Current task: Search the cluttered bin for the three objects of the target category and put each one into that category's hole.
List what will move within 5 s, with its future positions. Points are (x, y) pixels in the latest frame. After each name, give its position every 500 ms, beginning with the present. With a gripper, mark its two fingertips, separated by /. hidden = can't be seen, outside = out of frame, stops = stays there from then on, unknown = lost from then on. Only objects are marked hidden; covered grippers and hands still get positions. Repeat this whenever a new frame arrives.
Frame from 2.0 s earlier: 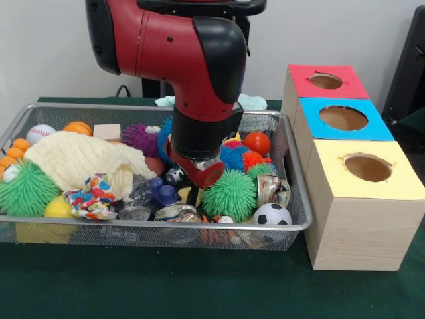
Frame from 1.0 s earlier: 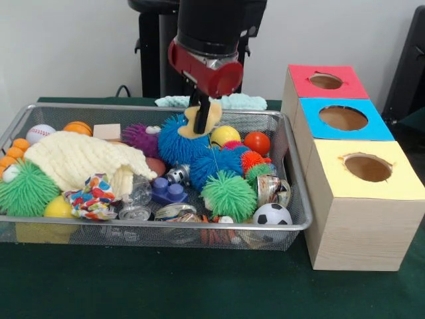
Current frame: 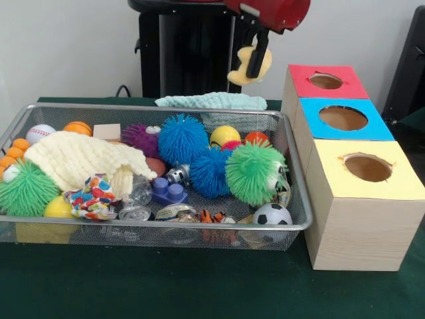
yellow plush duck: (251, 65) (233, 31) (214, 4) (181, 12) (160, 37) (157, 47) (156, 53) (157, 33) (159, 7) (154, 15) (148, 43)
green spiky ball with eyes: (256, 172) (231, 153) (215, 120) (182, 146) (174, 151) (164, 158) (163, 180) (165, 154) (156, 126) (150, 133) (155, 169)
gripper: (241, 69)/(240, 69) (222, 38)/(222, 37) (201, 7)/(201, 7) (163, 17)/(162, 17) (144, 45)/(144, 45) (141, 55)/(141, 55) (144, 54)/(144, 53) (140, 45)/(140, 45) (144, 7)/(144, 6) (141, 14)/(140, 14) (133, 51)/(132, 50)

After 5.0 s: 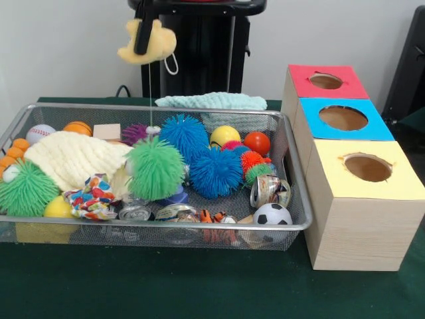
yellow plush duck: (148, 43) (158, 67) (163, 82) (177, 117) (210, 188) (213, 195) stops
green spiky ball with eyes: (155, 169) (177, 186) (162, 190) (164, 191) (169, 193) stops
gripper: (133, 51)/(132, 50) (145, 76)/(145, 75) (151, 89)/(150, 89) (158, 105)/(146, 93) (153, 107)/(141, 93) (170, 114)/(157, 100) (192, 126)/(179, 112) (194, 133)/(182, 119) (196, 138)/(183, 123) (202, 162)/(189, 147) (203, 185)/(190, 169)

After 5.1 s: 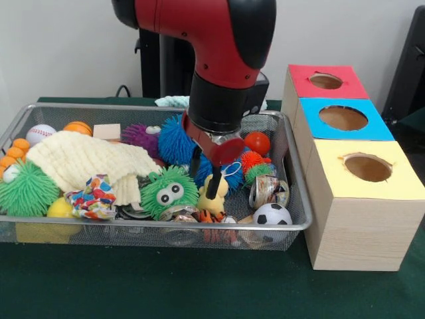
gripper: (204, 189)/(191, 174) (228, 201)/(212, 186) (237, 174)/(220, 158) (243, 143)/(223, 126) (244, 129)/(220, 112) (239, 132)/(214, 115) (254, 149)/(229, 132) (252, 165)/(227, 147) (207, 149)/(184, 131) (156, 146)/(137, 128) (180, 161)/(157, 144)

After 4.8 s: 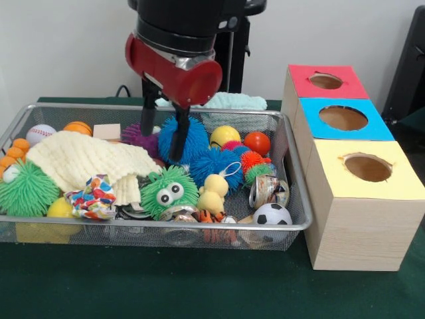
gripper: (166, 153)/(144, 136) (200, 171)/(177, 155) (216, 188)/(194, 173) (220, 210)/(199, 196) (227, 221)/(207, 208) (226, 221)/(206, 209) (221, 205)/(201, 193) (197, 165)/(177, 153) (180, 153)/(160, 141) (182, 165)/(163, 153) (188, 170)/(170, 158)

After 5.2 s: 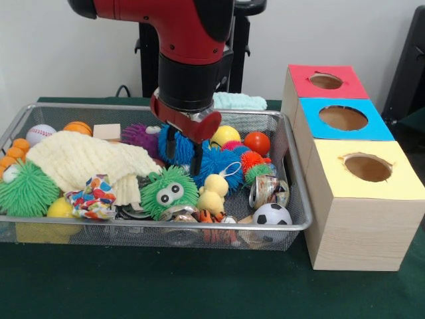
yellow plush duck: (213, 195) (213, 195) (213, 195) (213, 195) (205, 193) (197, 190) (197, 185) (210, 201) stops
gripper: (188, 169)/(169, 157) (190, 169)/(172, 157) (219, 175)/(199, 164) (260, 184)/(238, 175) (243, 209)/(223, 199) (228, 211)/(207, 201) (218, 185)/(196, 173) (189, 160)/(166, 148) (188, 160)/(165, 148) (207, 162)/(184, 150) (213, 175)/(191, 163)

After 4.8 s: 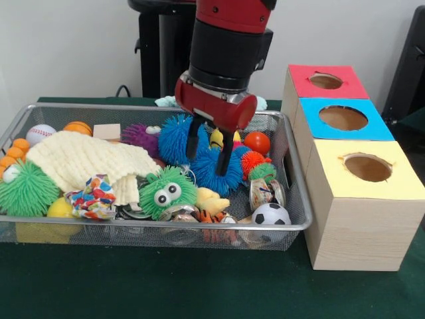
gripper: (212, 169)/(189, 157) (216, 184)/(195, 172) (221, 197)/(201, 186) (220, 213)/(200, 201) (216, 213)/(196, 202) (226, 218)/(206, 207) (215, 220)/(195, 207) (200, 221)/(180, 208) (195, 213)/(177, 199) (210, 186)/(194, 172) (235, 194)/(218, 181)

